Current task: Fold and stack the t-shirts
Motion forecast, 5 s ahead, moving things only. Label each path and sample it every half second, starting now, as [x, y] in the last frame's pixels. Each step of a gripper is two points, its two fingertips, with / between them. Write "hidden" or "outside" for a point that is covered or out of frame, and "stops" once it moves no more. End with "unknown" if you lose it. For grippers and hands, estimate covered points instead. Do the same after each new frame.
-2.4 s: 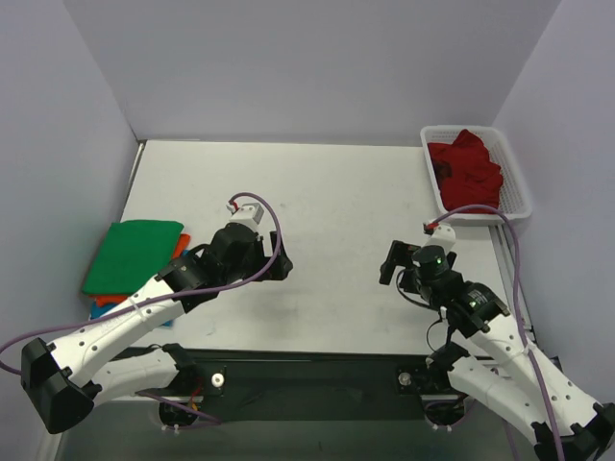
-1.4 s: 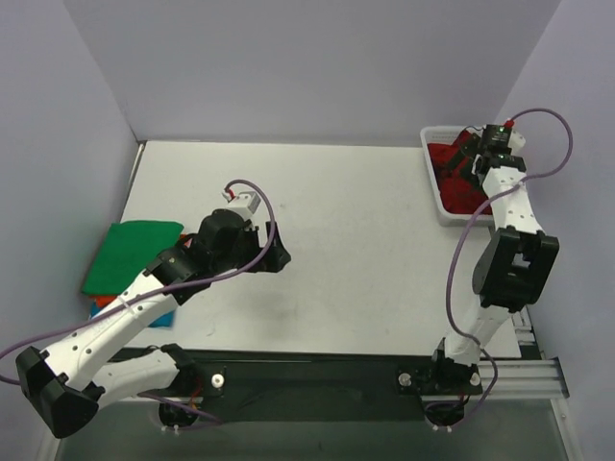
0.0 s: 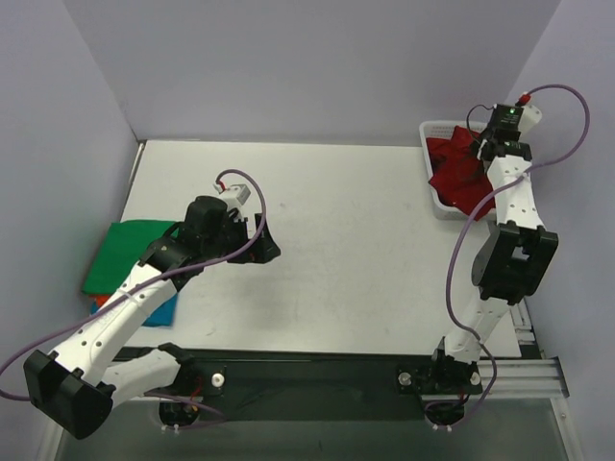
red t-shirt: [465, 173] [458, 171] [446, 153] [427, 149] [397, 185] [367, 221] [352, 238] [352, 238] [351, 238] [322, 235] [319, 247]
robot's left gripper: [251, 250]/[279, 251] [251, 248]/[278, 249] [252, 248]/[279, 249] [248, 246]/[275, 247] [245, 254]/[271, 253] [262, 282]/[287, 281] [305, 273]/[323, 277] [316, 268]/[332, 275] [326, 270]/[326, 270] [245, 231]/[245, 231] [243, 255]/[243, 255]
robot's right gripper: [478, 147]/[482, 150] [461, 136]/[465, 139] [439, 112]/[444, 115] [422, 60]/[429, 61] [372, 77]/[380, 76] [404, 174]/[409, 176] [404, 197]/[408, 199] [406, 197]/[410, 199] [408, 198]/[412, 200] [408, 231]/[416, 237] [399, 259]/[422, 272]

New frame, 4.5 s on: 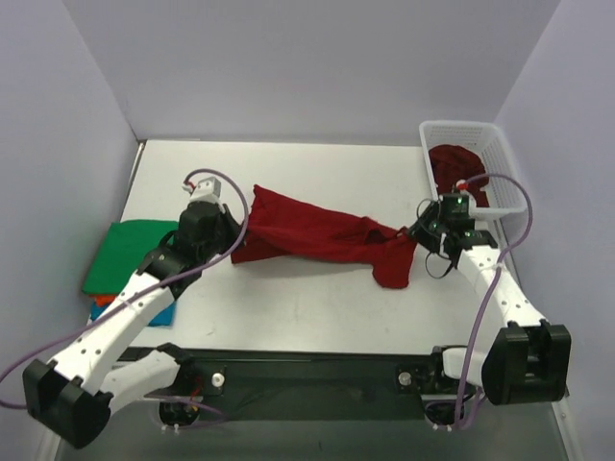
red t-shirt: [322, 235] [319, 247] [319, 247] [319, 247] [319, 244] [327, 220] [327, 213] [325, 209] [316, 195] [312, 202] [308, 209]
robot's left gripper: [245, 231]/[245, 231] [243, 255]/[243, 255] [244, 255]/[244, 255] [245, 256]/[245, 256] [242, 256]/[242, 256] [199, 181]/[199, 181] [134, 150]/[134, 150] [179, 103]/[179, 103] [160, 24]/[160, 24] [183, 161]/[183, 161] [202, 251]/[202, 251]
robot's right gripper: [408, 231]/[416, 238] [399, 259]/[422, 272] [399, 261]/[419, 268] [397, 267]/[412, 270] [410, 265]/[413, 266] [456, 187]/[459, 189] [505, 182]/[507, 184] [464, 113]/[466, 115] [459, 25]/[460, 27] [419, 174]/[420, 176] [404, 252]/[405, 254]

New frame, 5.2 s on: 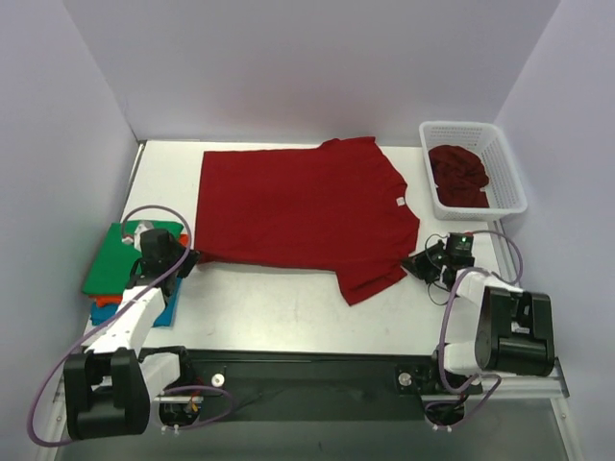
red t-shirt: [307, 211] [312, 225] [314, 230] stops
robot's left gripper: [198, 253]/[198, 253] [197, 278]/[197, 278] [193, 300]/[203, 287] [190, 303]/[197, 293] [191, 305]/[195, 298] [194, 299]/[199, 292] [195, 291]/[199, 284] [197, 285]/[197, 285] stops
robot's right gripper: [403, 260]/[404, 262] [413, 280]/[414, 283] [413, 284]/[421, 294] [418, 277]/[429, 290] [418, 282]/[428, 294] [413, 288]/[424, 300] [410, 291]/[421, 302] [404, 300]/[414, 311] [402, 306]/[411, 315] [399, 304]/[408, 311] [402, 301]/[404, 303]

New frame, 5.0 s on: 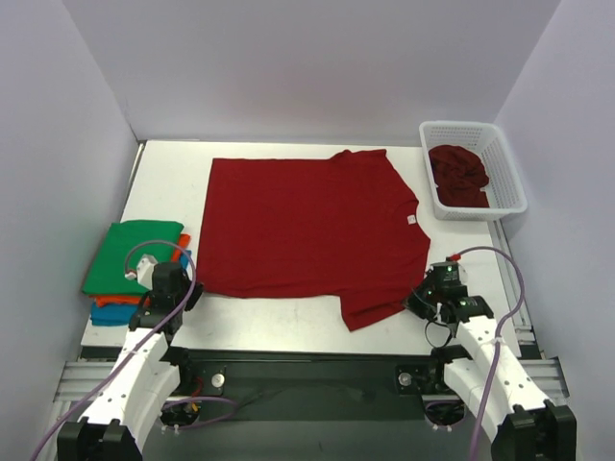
red t-shirt: [314, 230] [316, 236] [318, 243] [316, 230] [316, 225] [316, 222] stops
robot's left gripper: [199, 285]/[199, 285] [192, 294]/[192, 294] [195, 290]/[195, 290] [206, 255]/[206, 255] [209, 238]/[209, 238] [206, 236]/[206, 236] [206, 228]/[206, 228] [204, 226]/[209, 218] [208, 231]/[218, 216] [210, 250]/[221, 236] [210, 251]/[221, 237]
robot's right gripper: [402, 301]/[404, 303] [415, 298]/[417, 300] [416, 296]/[418, 299] [411, 258]/[412, 260] [415, 243]/[417, 245] [418, 239]/[419, 241] [417, 236]/[418, 238] [413, 224]/[424, 237] [400, 257]/[409, 264] [387, 269]/[395, 276] [381, 270]/[383, 272]

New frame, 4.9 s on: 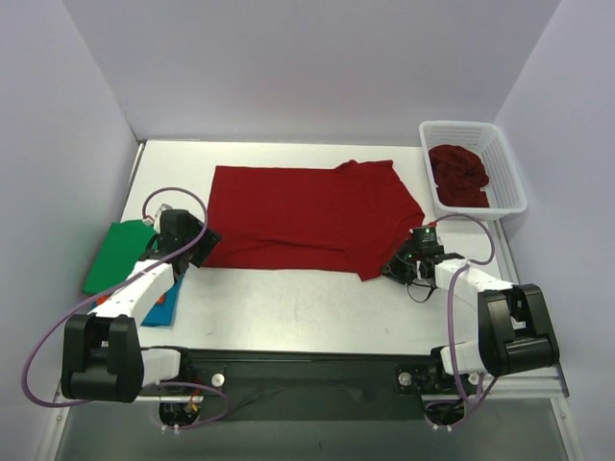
robot's right gripper: [381, 269]/[385, 273] [379, 267]/[382, 270] [376, 264]/[381, 269] [372, 269]/[376, 273] [369, 244]/[371, 246] [362, 217]/[364, 218] [361, 209]/[366, 211] [357, 209]/[373, 214] [402, 203]/[416, 213] [398, 215]/[406, 221] [395, 213]/[400, 215]

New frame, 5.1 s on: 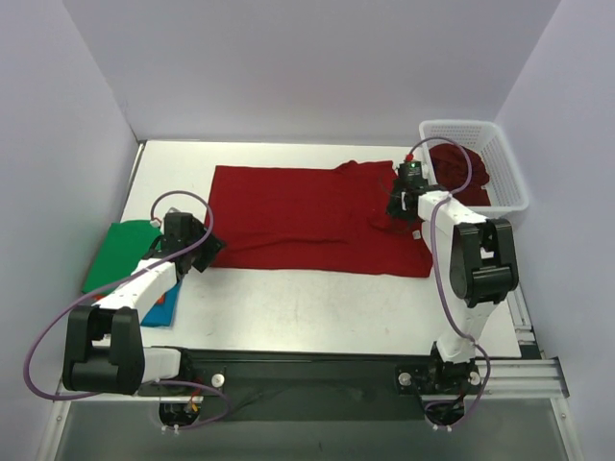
robot's left gripper: [215, 257]/[226, 244] [215, 257]/[226, 244] [215, 258]/[226, 245] [215, 258]/[226, 246] [215, 258]/[226, 246] [215, 258]/[226, 246] [215, 259]/[226, 246] [212, 264]/[223, 251] [199, 272]/[211, 259] [197, 270]/[207, 258] [205, 262]/[205, 262]
robot's right gripper: [390, 212]/[395, 214] [393, 212]/[399, 213] [397, 208]/[408, 210] [387, 196]/[399, 198] [371, 214]/[382, 216] [375, 214]/[378, 215] [367, 210]/[372, 210] [373, 204]/[395, 209] [396, 250]/[412, 262] [411, 266]/[424, 282] [415, 272]/[427, 286]

